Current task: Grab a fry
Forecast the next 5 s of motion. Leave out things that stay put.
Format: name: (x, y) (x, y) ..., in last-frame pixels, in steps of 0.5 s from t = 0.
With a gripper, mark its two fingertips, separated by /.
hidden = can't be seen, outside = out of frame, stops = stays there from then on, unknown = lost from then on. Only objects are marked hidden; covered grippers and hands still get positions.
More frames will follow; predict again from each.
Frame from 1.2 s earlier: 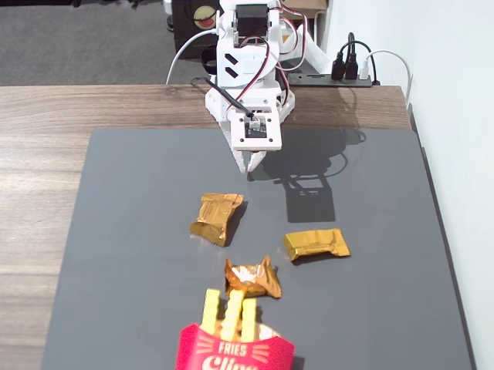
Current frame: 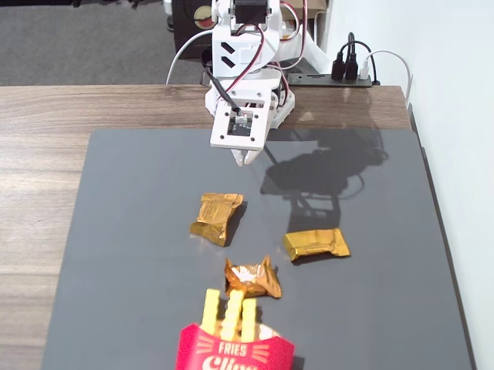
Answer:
yellow crinkle fry: (249, 325) (249, 325) (249, 325) (249, 325) (249, 325) hidden hidden (245, 301) (237, 253) (229, 205) (224, 176)
crumpled orange wrapped candy: (252, 279) (252, 279) (252, 279) (252, 279) (252, 279) (252, 279) (253, 278) (253, 274) (250, 270) (248, 265) (246, 263)
gripper: (243, 163)/(243, 163) (236, 181)/(236, 181) (232, 235)/(249, 238) (241, 293)/(272, 298) (251, 317)/(283, 322) (248, 318)/(261, 320) (247, 315)/(253, 316) (254, 284)/(260, 285) (254, 236)/(260, 237) (228, 180)/(234, 180) (221, 139)/(227, 139)

